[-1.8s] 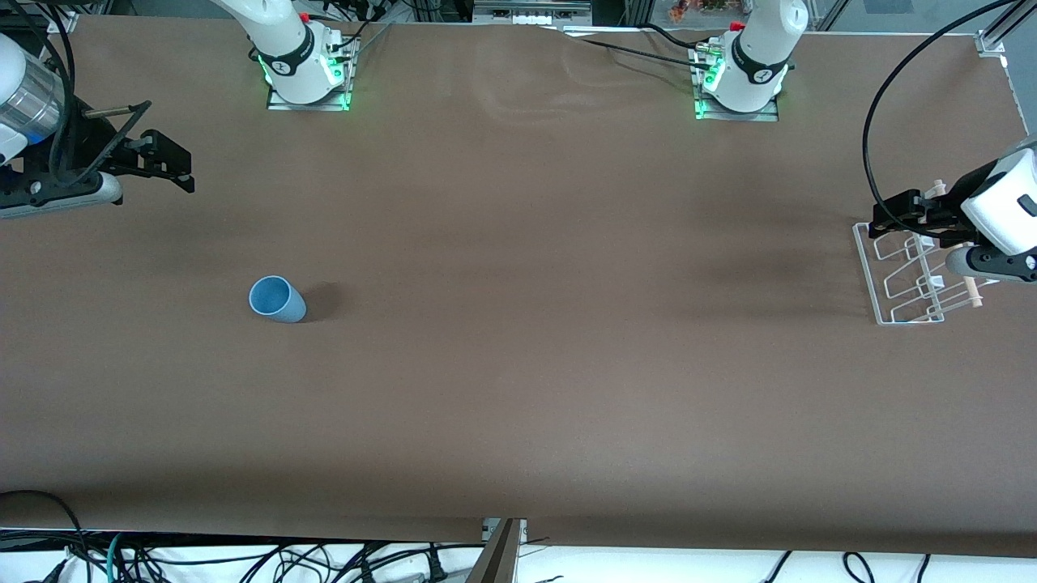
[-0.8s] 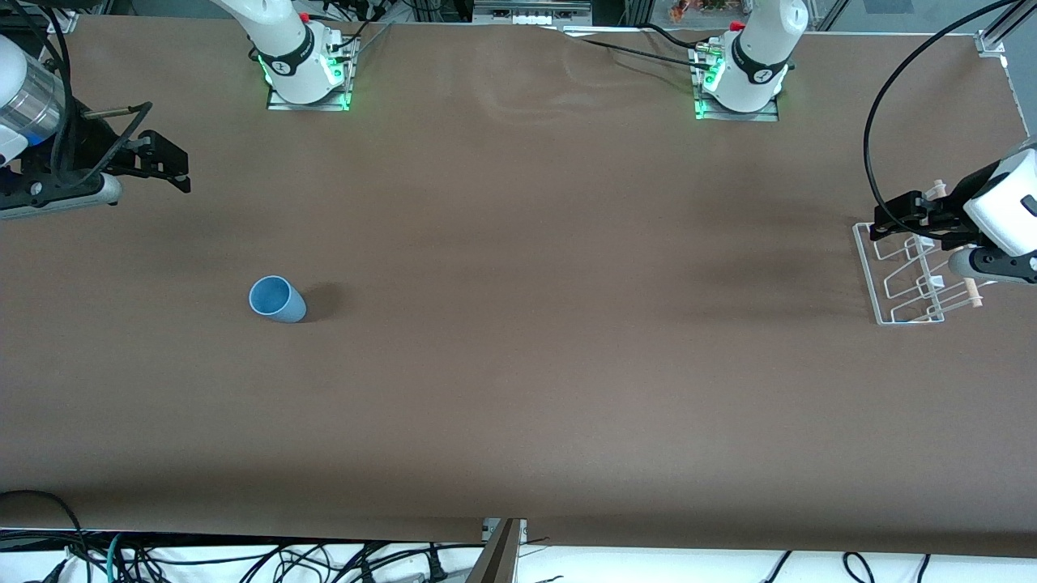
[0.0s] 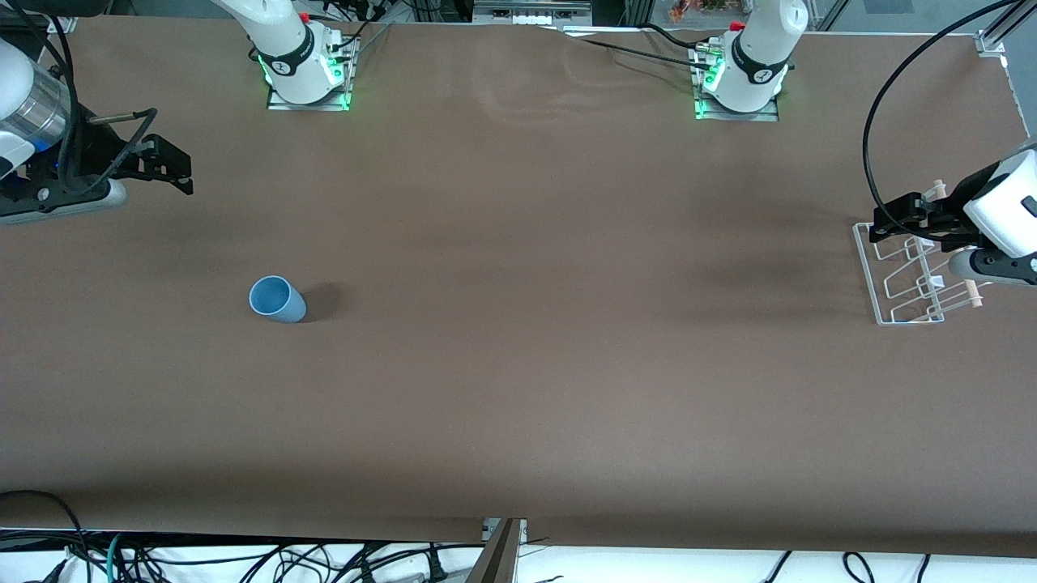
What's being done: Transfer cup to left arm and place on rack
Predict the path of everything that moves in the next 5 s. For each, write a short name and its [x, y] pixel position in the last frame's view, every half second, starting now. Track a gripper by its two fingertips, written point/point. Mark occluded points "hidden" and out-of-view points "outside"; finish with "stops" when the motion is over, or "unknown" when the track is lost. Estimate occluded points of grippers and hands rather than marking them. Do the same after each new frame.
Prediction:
blue cup: [279, 300] [279, 300] [279, 300] [279, 300] [279, 300] [279, 300] [283, 299] [328, 291] [453, 276] [572, 282] [630, 269]
robot's left gripper: [873, 235]/[940, 244] [873, 236]/[940, 244] [872, 237]/[938, 245] [872, 237]/[938, 245] [873, 238]/[939, 246] [872, 240]/[938, 248] [869, 240]/[934, 249] [850, 254]/[910, 264] [797, 244]/[850, 271] [749, 242]/[777, 300] [683, 237]/[700, 298]
robot's right gripper: [122, 200]/[188, 189] [124, 200]/[190, 189] [138, 216]/[201, 206] [190, 276]/[242, 269] [208, 297]/[256, 292] [236, 310]/[270, 307] [258, 308]/[261, 308] [296, 287]/[298, 288] [438, 254]/[440, 255] [569, 258]/[570, 261] [622, 244]/[622, 247]

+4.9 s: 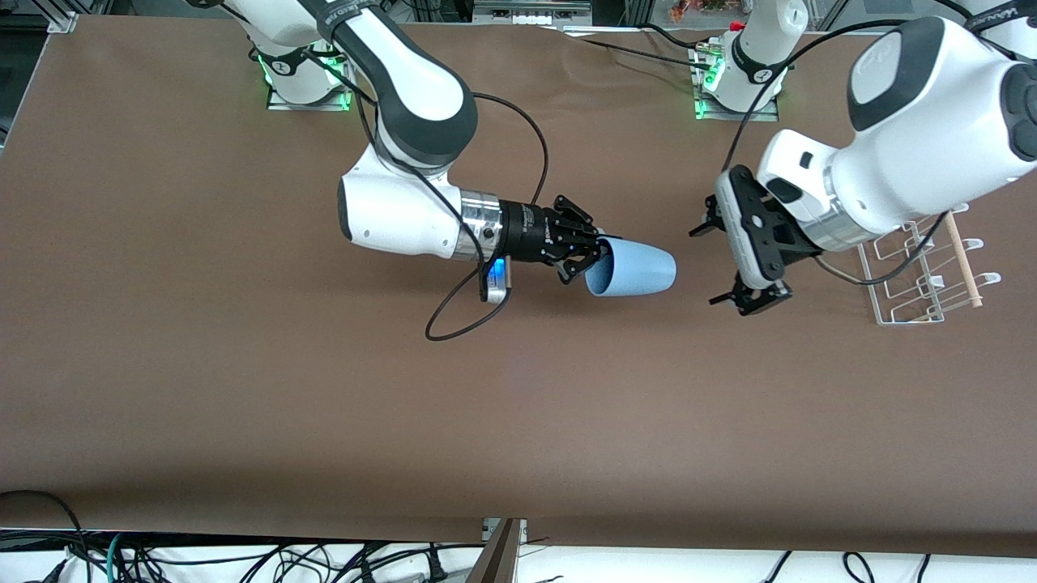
blue cup: [630, 269] [630, 270] [628, 271] [626, 273] [685, 284] [779, 303] [939, 303] [995, 301] [1007, 304] [995, 297] [983, 289]
robot's left gripper: [695, 238]/[714, 300] [645, 241]/[655, 299] [630, 255]/[638, 311] [626, 266]/[632, 307] [633, 267]/[640, 309] [777, 285]/[793, 327] [949, 281]/[969, 323] [1030, 277]/outside outside [1022, 289]/[1019, 328] [1003, 278]/[1001, 316]
robot's right gripper: [620, 245]/[620, 248] [620, 247]/[620, 250] [620, 248]/[621, 250] [619, 248]/[620, 255] [589, 239]/[598, 286] [474, 227]/[494, 277] [321, 200]/[352, 226] [203, 211]/[258, 213] [146, 235]/[210, 234] [160, 233]/[224, 231] [154, 227]/[217, 226]

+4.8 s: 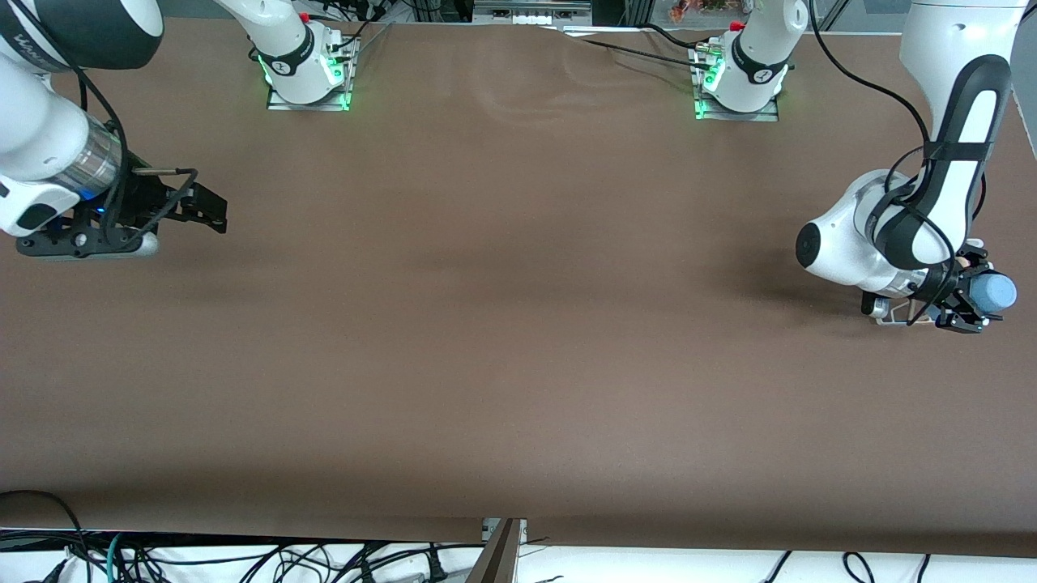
blue cup: [983, 291] [982, 285] [978, 278] [956, 283] [917, 295] stops
robot's left gripper: [1006, 282]/[1003, 319] [1003, 275]/[1000, 313] [1000, 266]/[999, 303] [981, 268]/[980, 304] [980, 270]/[977, 318] [980, 271]/[997, 320] [924, 280]/[959, 328] [892, 276]/[948, 320] [843, 253]/[913, 269] [891, 248]/[957, 245] [894, 220]/[962, 217]

